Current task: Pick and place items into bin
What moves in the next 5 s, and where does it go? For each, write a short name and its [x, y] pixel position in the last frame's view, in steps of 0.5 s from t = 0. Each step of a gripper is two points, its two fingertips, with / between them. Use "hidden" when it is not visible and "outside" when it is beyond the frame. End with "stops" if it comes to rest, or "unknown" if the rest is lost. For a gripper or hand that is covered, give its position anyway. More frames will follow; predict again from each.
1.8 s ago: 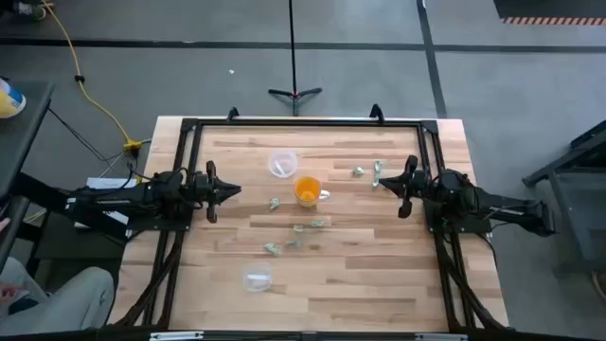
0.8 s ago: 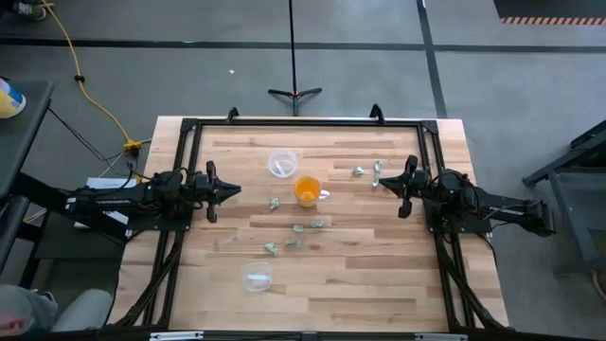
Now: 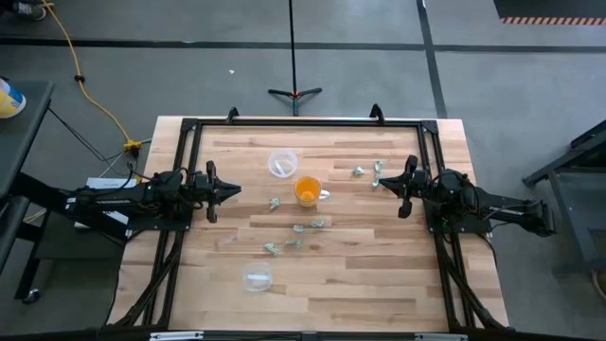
robot's right gripper: [379, 180]/[379, 180] [379, 180]/[379, 180] [379, 180]/[379, 180] [379, 180]/[379, 180] [379, 180]/[379, 180] [379, 180]/[379, 180] [383, 170]/[383, 169] [372, 166]/[377, 156] [355, 166]/[360, 157] [352, 171]/[355, 162] [351, 176]/[354, 168]

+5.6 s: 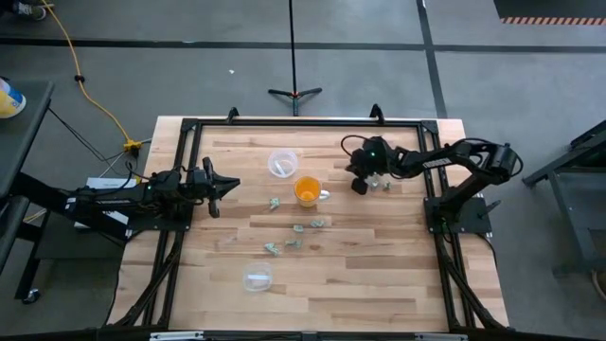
robot's right gripper: [344, 168]/[344, 167] [311, 144]/[311, 144] [283, 155]/[283, 155] [282, 154]/[283, 146] [342, 151]/[347, 143] [376, 168]/[381, 162] [374, 169]/[380, 164] [376, 168]/[378, 165] [341, 143]/[342, 143] [291, 143]/[291, 143] [285, 149]/[285, 149]

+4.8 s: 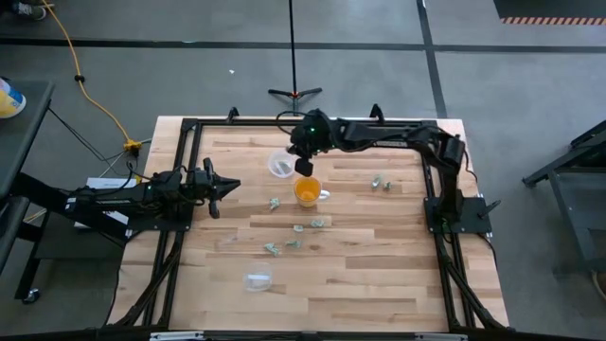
robot's right gripper: [287, 150]/[287, 150] [281, 144]/[281, 144] [280, 147]/[282, 140] [338, 153]/[342, 145] [371, 178]/[375, 171] [373, 174]/[380, 168] [372, 175]/[379, 169] [374, 181]/[382, 175] [376, 184]/[385, 178] [375, 184]/[383, 180] [376, 184]/[379, 183]

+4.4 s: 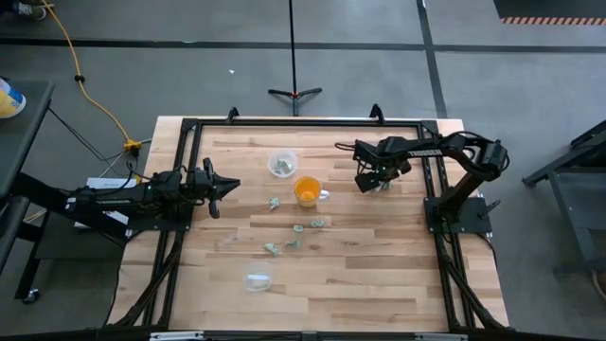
crumpled green paper scrap: [379, 188] hidden hidden [347, 157] [301, 146] [285, 157] [278, 159] stops
robot's right gripper: [376, 184]/[384, 180] [376, 184]/[380, 182] [375, 184]/[375, 183] [338, 145]/[338, 145] [295, 142]/[295, 142] [281, 144]/[281, 144] [302, 156]/[305, 147] [356, 164]/[363, 155] [378, 177]/[389, 172] [382, 183]/[392, 179] [383, 183]/[392, 180]

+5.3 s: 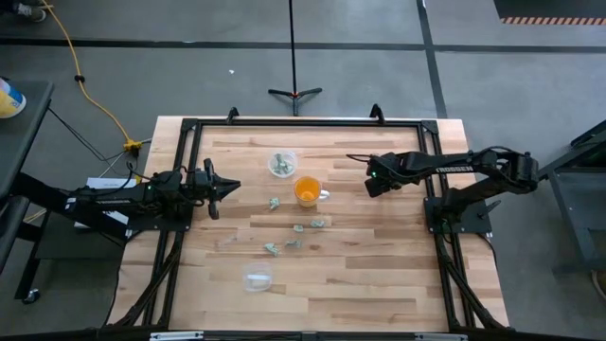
crumpled green paper scrap: hidden hidden hidden hidden hidden [319, 140] [300, 145] hidden hidden [288, 159] [288, 160]
robot's right gripper: [384, 183]/[390, 180] [385, 183]/[392, 180] [384, 185]/[393, 181] [384, 185]/[392, 182] [384, 183]/[386, 183] [334, 146]/[334, 146] [299, 148]/[299, 148] [282, 151]/[284, 148] [274, 193]/[271, 180] [272, 203]/[269, 191] [270, 209]/[267, 197]

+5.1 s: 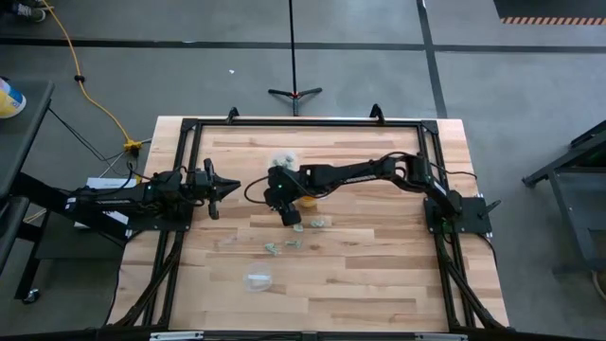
crumpled green paper scrap: [275, 204] hidden hidden hidden hidden hidden hidden hidden hidden [283, 169] [283, 169]
robot's right gripper: [270, 209]/[267, 197] [272, 210]/[269, 198] [280, 206]/[277, 194] [262, 212]/[259, 200] [271, 214]/[268, 203] [276, 210]/[274, 202] [269, 189]/[269, 189] [270, 160]/[271, 159] [264, 169]/[266, 159] [274, 209]/[272, 195] [293, 229]/[291, 217]

